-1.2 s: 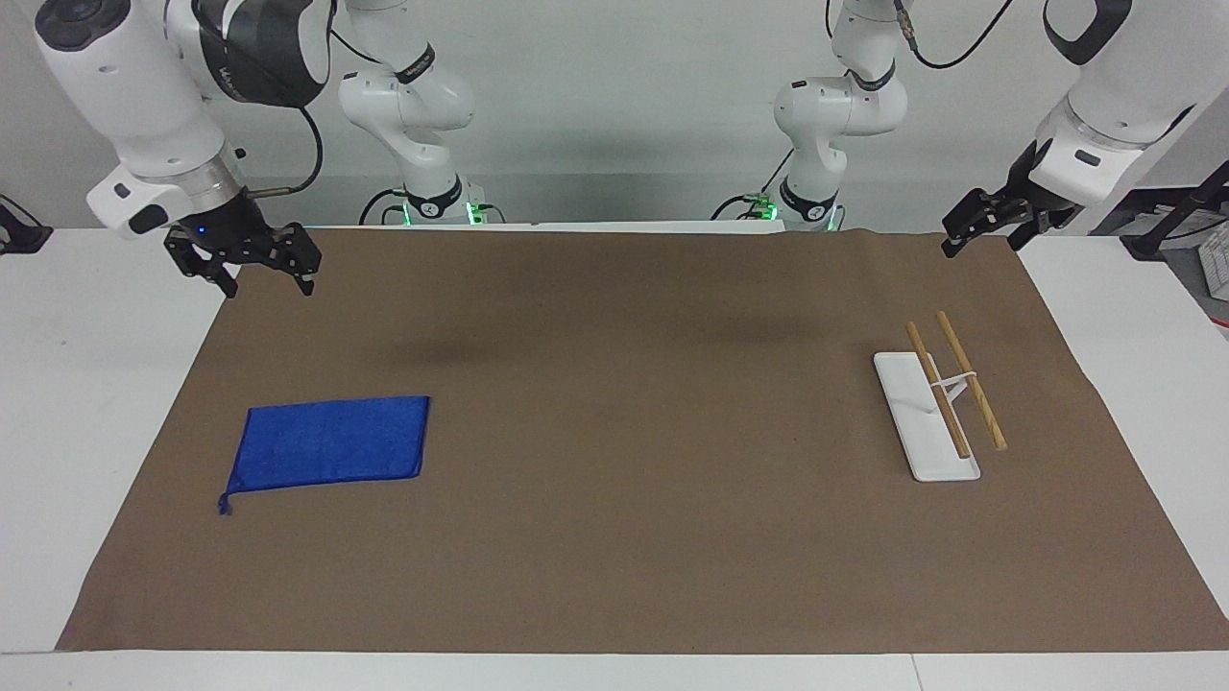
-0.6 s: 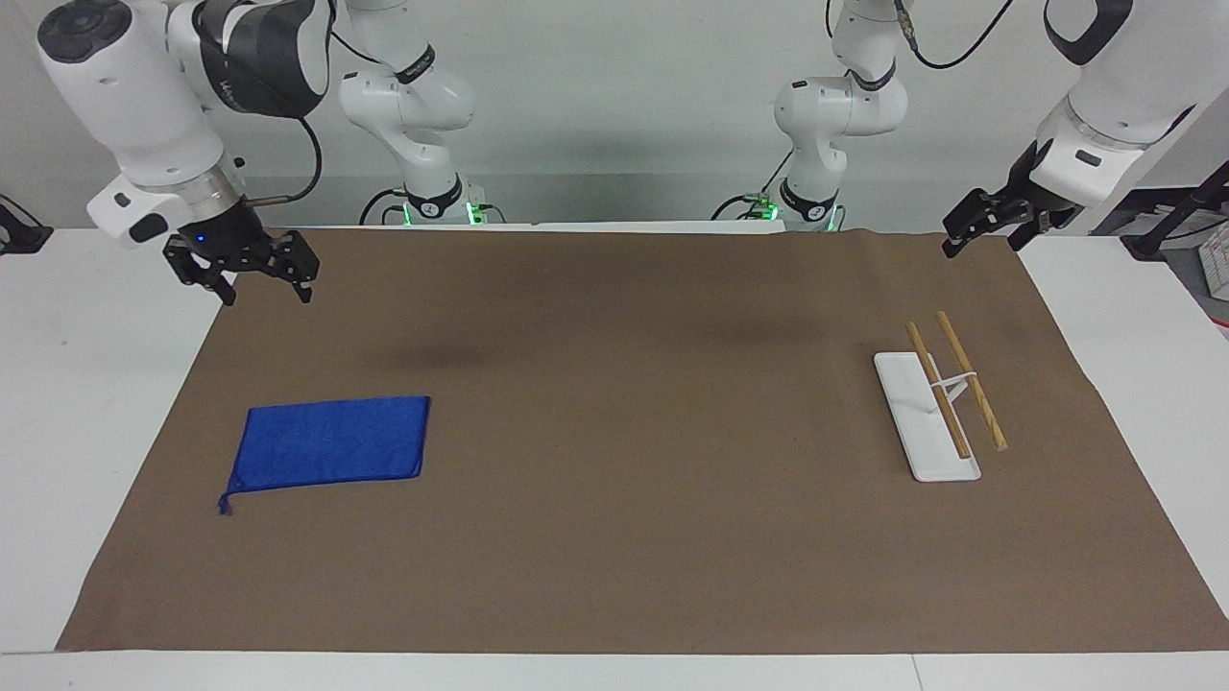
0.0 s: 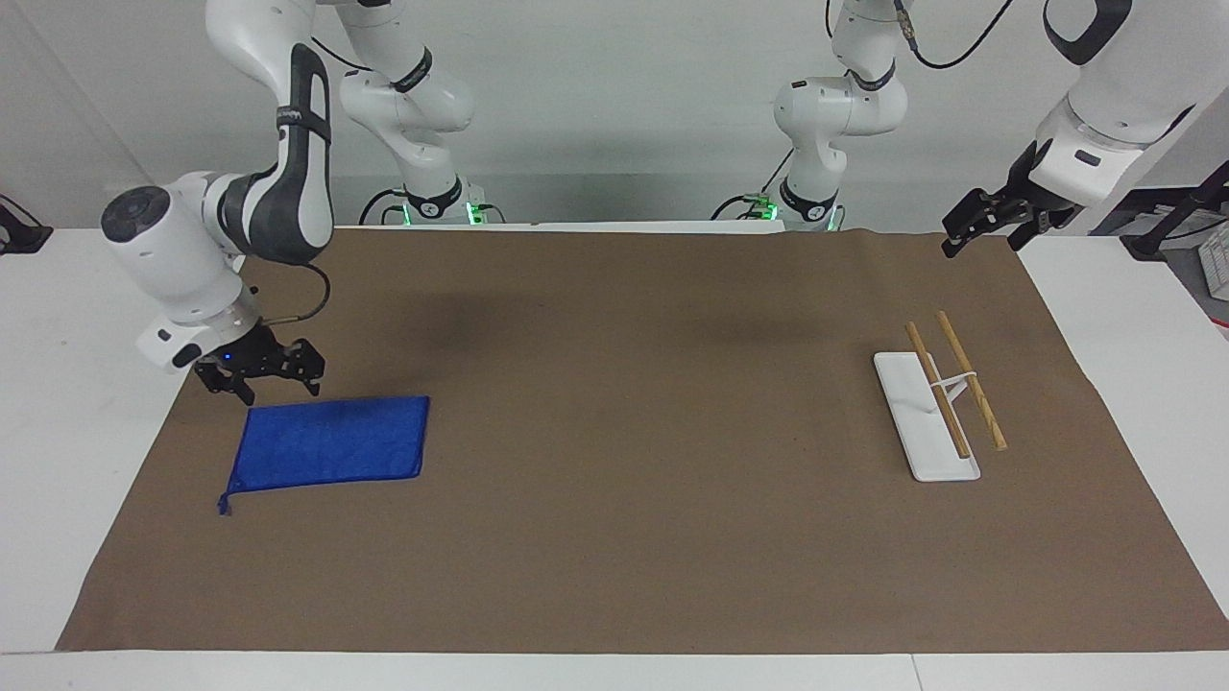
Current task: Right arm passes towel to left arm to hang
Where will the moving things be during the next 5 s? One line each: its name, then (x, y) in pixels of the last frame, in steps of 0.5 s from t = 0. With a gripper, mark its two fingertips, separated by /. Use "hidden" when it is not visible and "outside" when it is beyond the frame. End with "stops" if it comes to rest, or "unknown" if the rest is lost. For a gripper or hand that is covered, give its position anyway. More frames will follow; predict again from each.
blue towel: (330, 443) (330, 443) (329, 443) (330, 439) (353, 421) (445, 369) (599, 321) (705, 309) (711, 304) (715, 305) (721, 308)
robot's left gripper: (952, 252)/(1013, 244) (952, 252)/(1013, 244) (952, 252)/(1013, 244) (952, 252)/(1013, 244) (952, 252)/(1013, 244) (951, 252)/(1012, 245) (925, 263)/(974, 246) (831, 289)/(842, 250) (785, 316)/(763, 272) (768, 329)/(744, 294) (758, 324)/(754, 319)
robot's right gripper: (253, 400)/(313, 391) (266, 450)/(322, 438) (277, 451)/(326, 441) (299, 447)/(304, 446) (316, 424)/(319, 423) (439, 349)/(442, 350) (578, 308)/(581, 309) (687, 292)/(689, 294) (697, 293)/(699, 295) stops

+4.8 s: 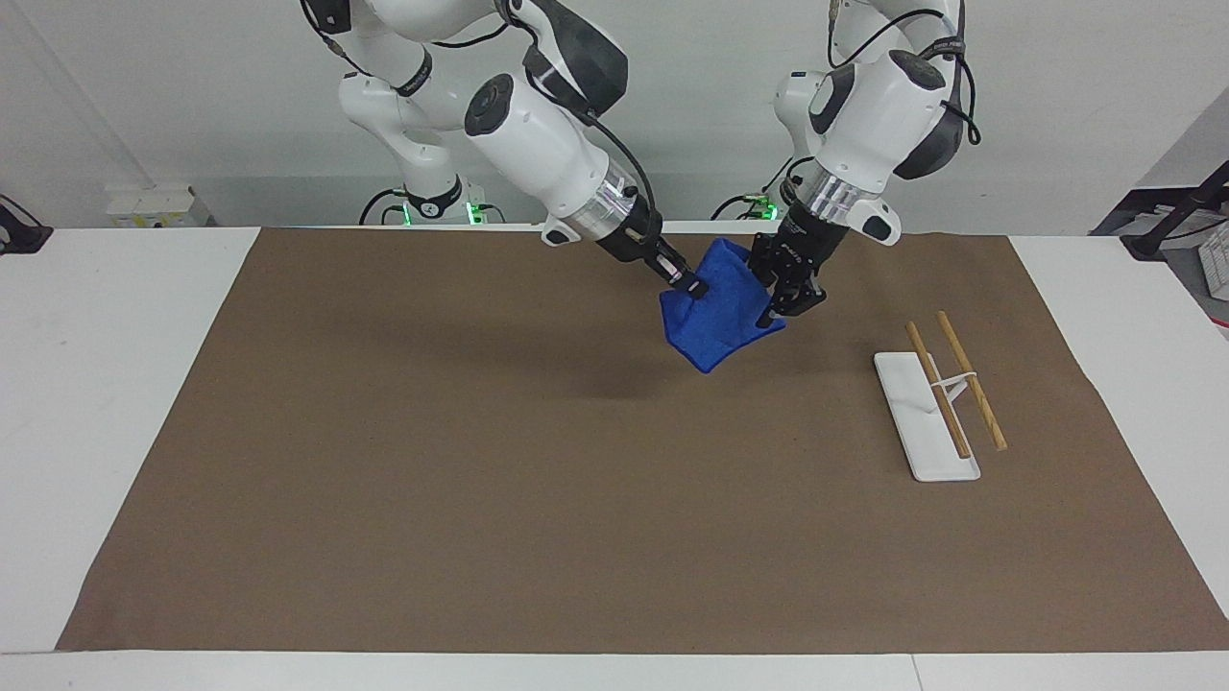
blue towel: (720, 307) (726, 318) (734, 339) (821, 359) (932, 374) (966, 380) (989, 383) (978, 389) (958, 395) (945, 403) (945, 403)
robot's left gripper: (762, 328)/(749, 311) (759, 323)/(758, 322) (761, 324)/(760, 323) (856, 348)/(855, 347) (958, 355)/(957, 354) (1018, 359)/(1018, 359) (1067, 360)/(1067, 359) (1036, 365)/(1035, 363) (1025, 363)/(1023, 359) (1064, 364)/(1047, 335) (1053, 308)/(1065, 274)
robot's right gripper: (699, 291)/(700, 293) (699, 291)/(701, 293) (685, 287)/(700, 302) (565, 316)/(618, 327) (353, 340)/(419, 341) (229, 304)/(297, 303) stops

